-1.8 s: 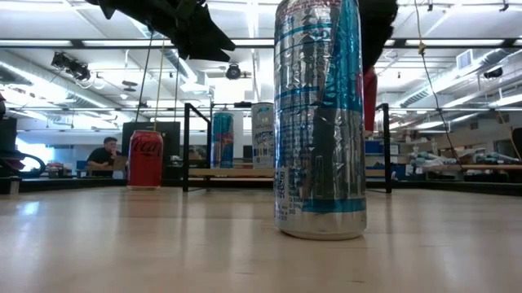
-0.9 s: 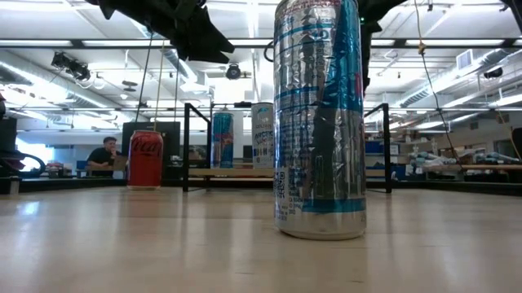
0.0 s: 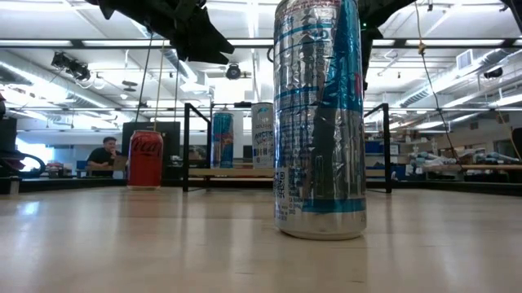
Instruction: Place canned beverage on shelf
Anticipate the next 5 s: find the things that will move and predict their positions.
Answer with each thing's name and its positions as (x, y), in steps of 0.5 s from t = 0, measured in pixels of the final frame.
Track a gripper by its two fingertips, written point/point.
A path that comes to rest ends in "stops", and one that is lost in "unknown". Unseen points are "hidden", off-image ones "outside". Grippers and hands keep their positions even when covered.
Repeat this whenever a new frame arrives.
robot's right gripper: (341, 116)/(344, 120) (342, 121)/(345, 125) (341, 121)/(343, 125) (341, 120)/(344, 125) (345, 83)/(350, 99) (378, 27)/(372, 59) (481, 3)/(458, 51) outside/(508, 40) outside outside outside

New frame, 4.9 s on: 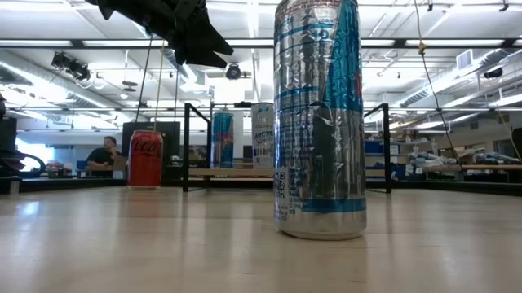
robot's right gripper: outside outside outside outside outside (378, 73)/(369, 85) (346, 93)/(340, 102) (336, 105)/(329, 113) (337, 105)/(329, 113) (339, 104)/(331, 113) (348, 111)/(341, 121)

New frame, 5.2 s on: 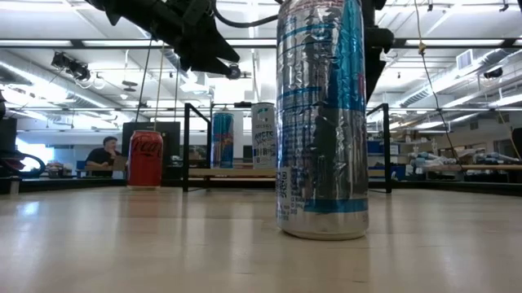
robot's left gripper: (232, 72)/(239, 61) (231, 72)/(239, 60) (230, 75)/(236, 65) (239, 58)/(241, 46) (268, 36)/(273, 20) (309, 60)/(318, 43) (322, 83)/(331, 67) (337, 85)/(346, 69) (340, 92)/(349, 77) (342, 91)/(350, 73) (343, 89)/(352, 74)
robot's right gripper: (353, 117)/(347, 127) (348, 115)/(342, 126) (346, 114)/(339, 127) (343, 68)/(338, 87) (353, 28)/(346, 52) (349, 9)/(344, 33) stops

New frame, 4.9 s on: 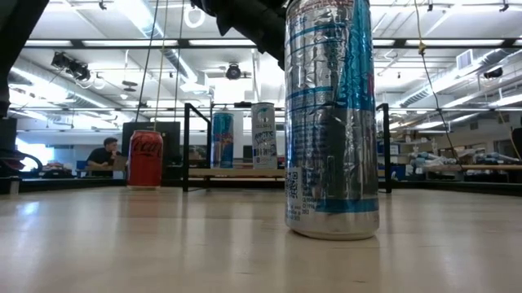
white Celsius can: hidden hidden hidden hidden (290, 109) (272, 106) (261, 110) (265, 123) (266, 130) stops
robot's left gripper: (341, 91)/(350, 76) (340, 94)/(350, 82) (339, 116)/(350, 107) (338, 116)/(346, 110) (307, 89)/(311, 80) (265, 74)/(268, 66) (260, 95)/(262, 88) (267, 102)/(269, 97) (268, 111)/(270, 106) (265, 111)/(265, 106) (266, 110)/(265, 106)
robot's right gripper: (349, 9)/(344, 33) (349, 9)/(343, 33) (349, 9)/(342, 33) (349, 9)/(342, 33) (349, 9)/(342, 32) (350, 9)/(343, 33) (348, 9)/(342, 32) (346, 8)/(339, 32) (346, 9)/(340, 32) (351, 24)/(343, 45) (346, 22)/(338, 44)

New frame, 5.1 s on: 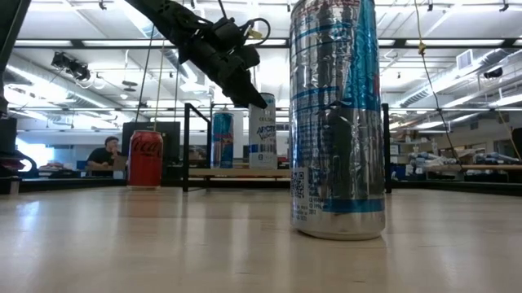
robot's left gripper: (265, 111)/(265, 106) (265, 111)/(265, 108) (269, 103)/(270, 98) (271, 89)/(271, 82) (260, 91)/(261, 86) (236, 60)/(236, 51) (188, 64)/(187, 49) (161, 87)/(159, 76) (162, 105)/(168, 101) (148, 124)/(160, 121) (148, 131)/(160, 126)
robot's right gripper: (346, 22)/(338, 44) (346, 22)/(338, 44) (346, 22)/(338, 44) (347, 20)/(338, 43) (348, 20)/(339, 42) (349, 20)/(341, 43) (351, 19)/(343, 43) (345, 14)/(338, 40) (336, 7)/(328, 33) (331, 5)/(322, 31) (331, 6)/(322, 31)

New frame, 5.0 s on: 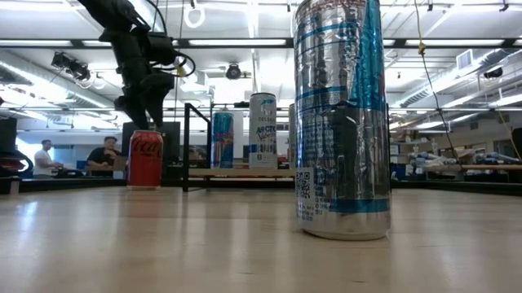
red Coca-Cola can: (145, 160) (146, 160) (142, 160) (132, 159) (132, 158) (134, 156) (127, 153) (114, 150) (105, 148) (103, 147) (102, 146)
robot's left gripper: (148, 131)/(160, 126) (148, 142)/(160, 137) (143, 143)/(154, 138) (134, 143)/(144, 138) (139, 142)/(146, 137) (142, 140)/(150, 134) (148, 137)/(153, 128) (137, 130)/(132, 118) (134, 126)/(120, 109) (130, 126)/(113, 104) (162, 90)/(147, 61)

